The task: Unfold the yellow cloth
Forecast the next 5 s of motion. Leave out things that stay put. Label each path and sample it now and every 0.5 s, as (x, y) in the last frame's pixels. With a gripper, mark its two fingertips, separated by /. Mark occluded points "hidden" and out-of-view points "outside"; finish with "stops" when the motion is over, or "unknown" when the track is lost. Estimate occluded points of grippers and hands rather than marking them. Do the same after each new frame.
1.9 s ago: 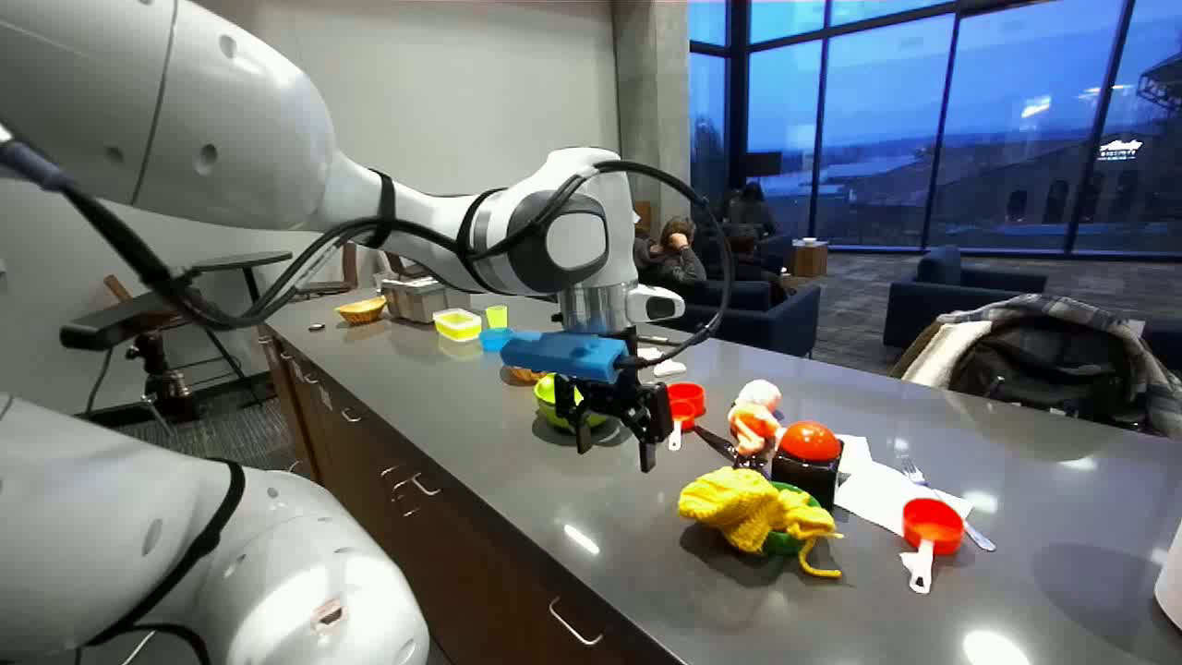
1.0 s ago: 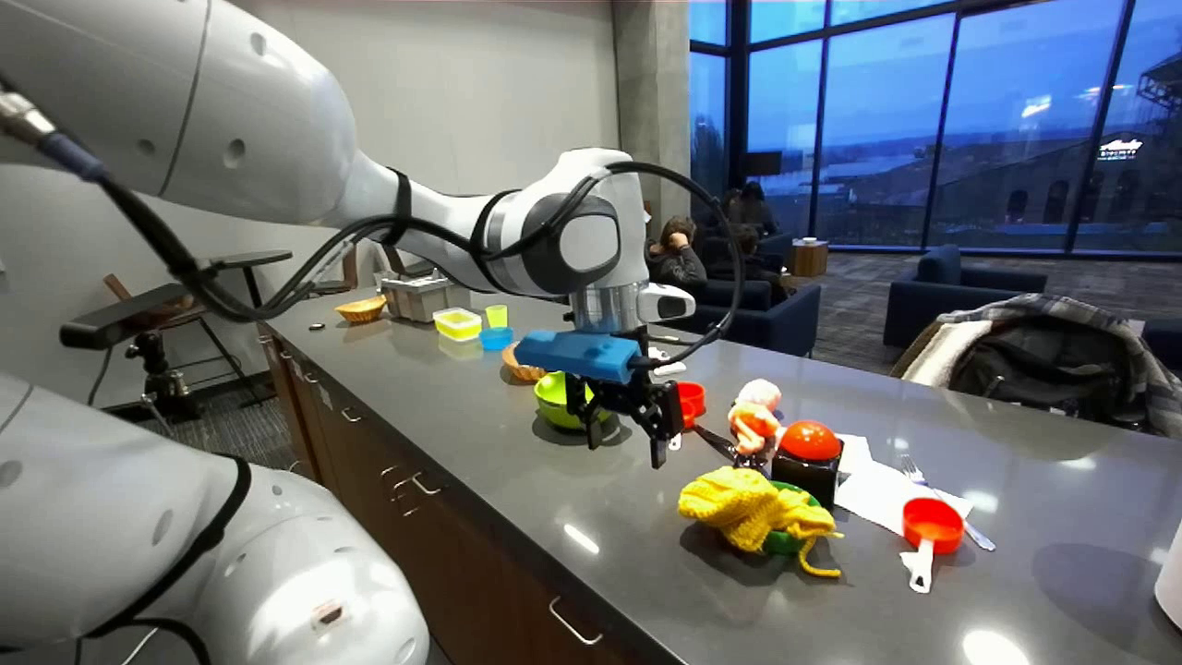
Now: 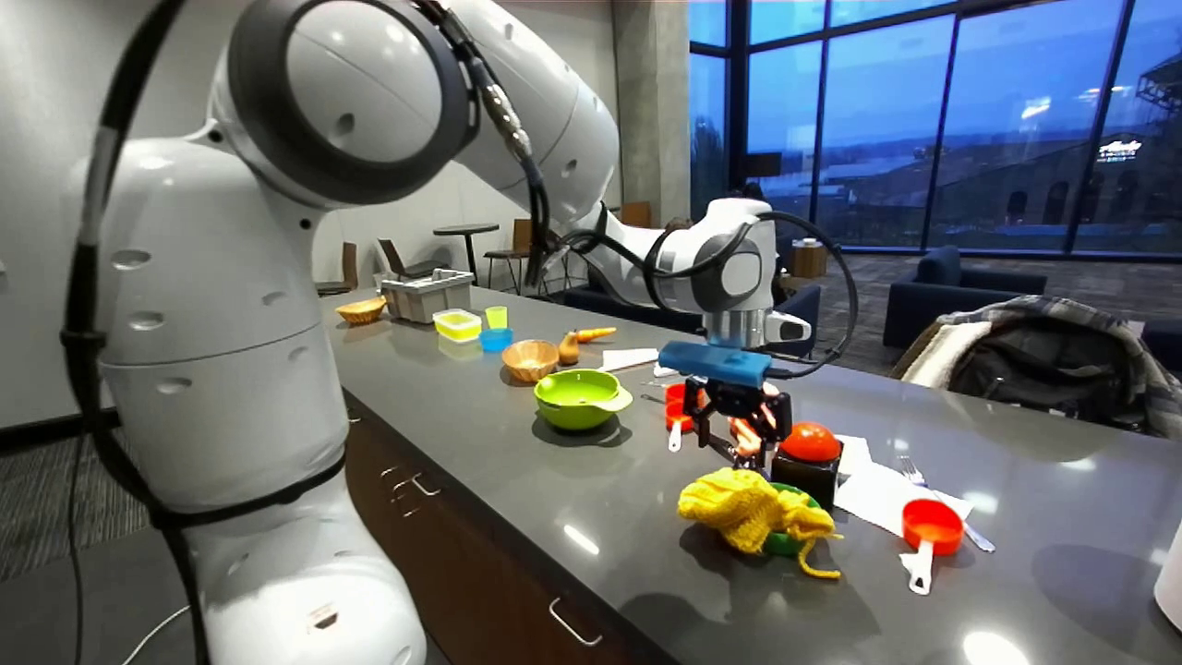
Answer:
yellow knitted cloth: (754, 512) (754, 512) (754, 512) (754, 512) (760, 455) (724, 431) (681, 412) (645, 409) (636, 470) (631, 511) (633, 513)
gripper: (762, 463)/(706, 446) (783, 493)/(728, 470) (786, 521)/(738, 495) (771, 508)/(754, 500) (760, 432)/(756, 431) (708, 333)/(704, 333) (645, 309)/(640, 308) (645, 377)/(641, 376) (632, 441)/(627, 440) (622, 483)/(618, 481) (628, 478)/(624, 476)

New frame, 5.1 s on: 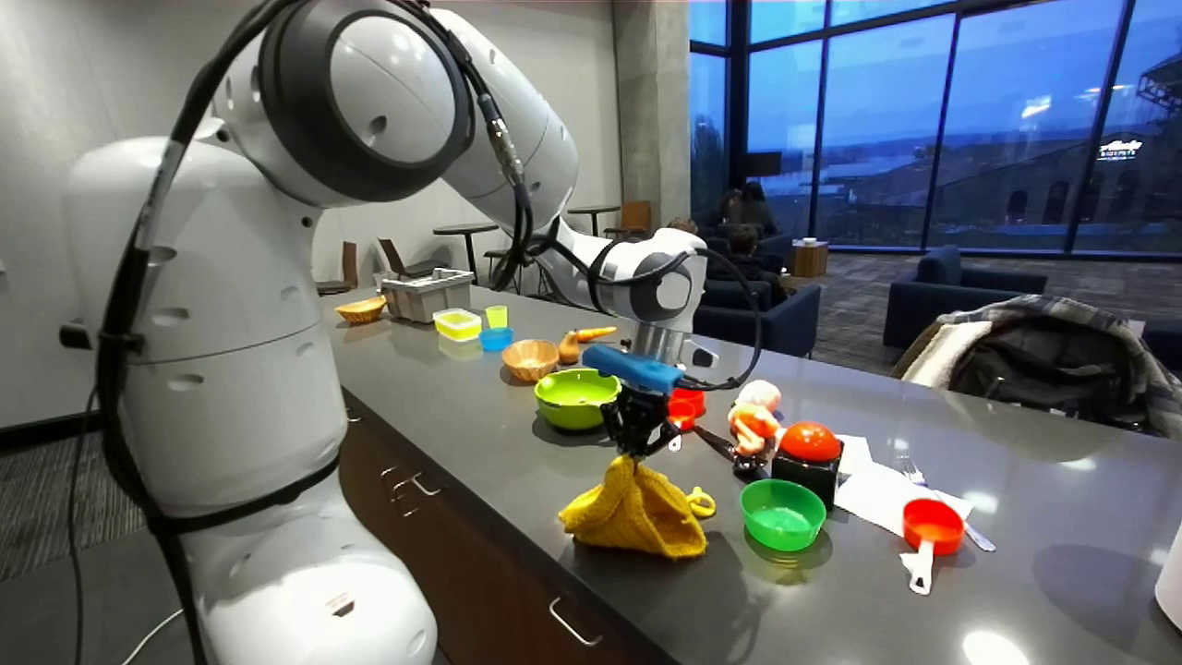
gripper: (629, 475)/(625, 474) (629, 475)/(625, 473) (635, 480)/(618, 472) (652, 472)/(610, 454) (673, 495)/(625, 466) (650, 535)/(608, 494) (641, 536)/(596, 495) (647, 546)/(598, 506) (652, 548)/(606, 511) (641, 536)/(623, 521) (631, 501)/(629, 499)

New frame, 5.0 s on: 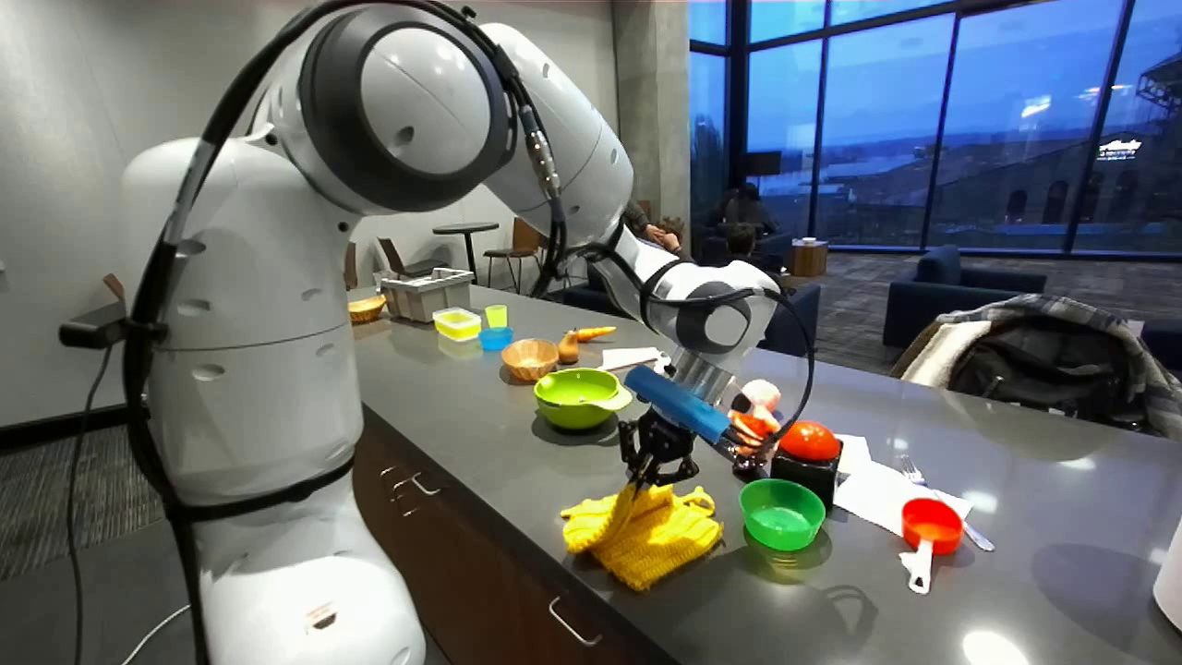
yellow knitted cloth: (643, 532) (616, 499) (552, 443) (549, 407) (536, 398) (552, 428) (608, 453) (634, 483) (655, 514) (667, 530) (667, 530)
gripper: (631, 501)/(629, 499) (582, 423)/(579, 422) (541, 373)/(539, 372) (529, 336)/(526, 335) (516, 330)/(513, 329) (553, 367)/(550, 366) (628, 398)/(625, 397) (660, 431)/(657, 429) (664, 454)/(644, 439) (685, 423)/(638, 401) (688, 417)/(636, 403)

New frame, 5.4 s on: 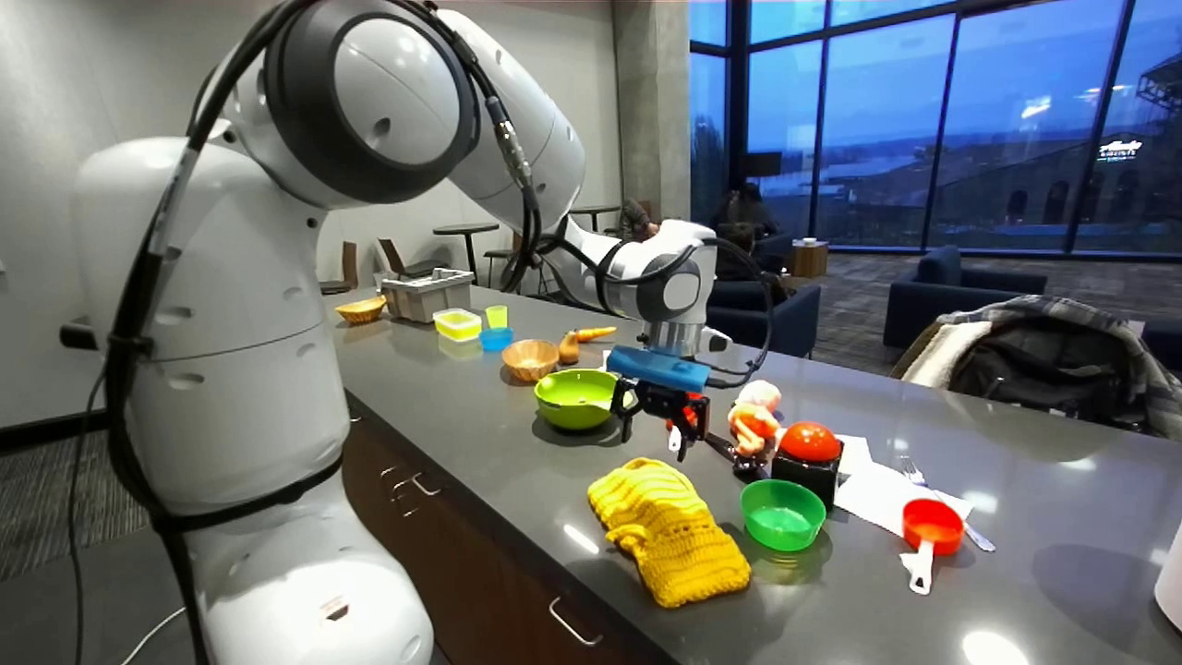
gripper: (680, 457)/(628, 441) (664, 491)/(632, 479) (637, 502)/(636, 502) (626, 518)/(625, 518) (624, 509)/(623, 509) (635, 461)/(635, 461) (645, 460)/(645, 460) (672, 484)/(672, 484) (662, 490)/(661, 490) (650, 495)/(649, 494) (620, 477)/(619, 477)

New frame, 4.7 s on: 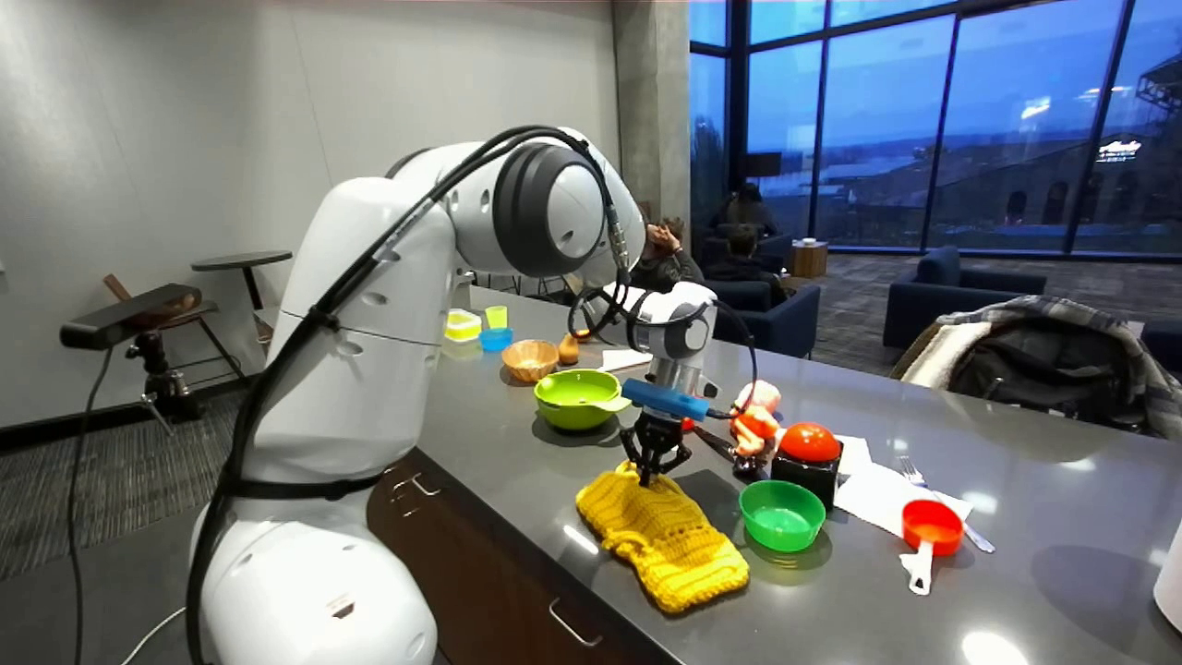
yellow knitted cloth: (661, 538) (661, 538) (661, 538) (661, 539) (660, 540) (659, 541) (658, 541) (654, 538) (647, 529) (642, 522) (640, 517)
gripper: (643, 491)/(643, 491) (610, 472)/(610, 471) (625, 460)/(624, 460) (656, 465)/(655, 465) (643, 491)/(643, 491) (636, 521)/(636, 520) (632, 518)/(632, 518) (622, 501)/(622, 501) (614, 492)/(614, 492) (608, 482)/(608, 482) (620, 467)/(620, 467)

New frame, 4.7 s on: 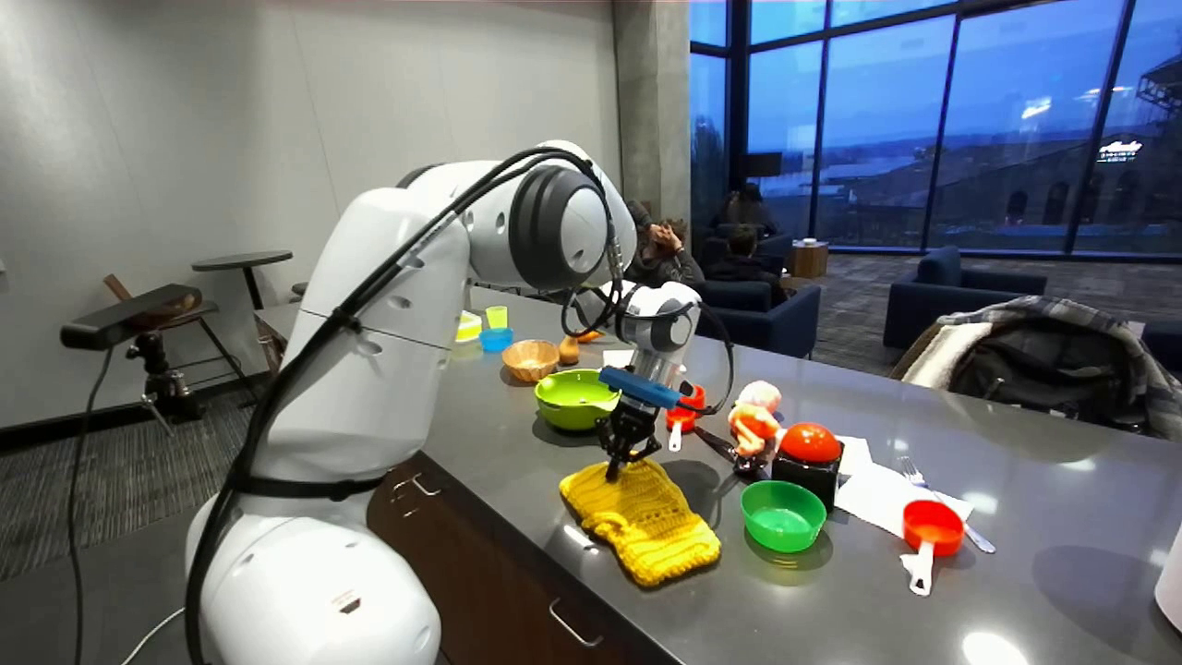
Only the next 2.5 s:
gripper: (611, 478)/(610, 478) (625, 459)/(625, 459) (635, 424)/(635, 423) (646, 392)/(635, 389) (666, 372)/(628, 368) (711, 365)/(659, 357)

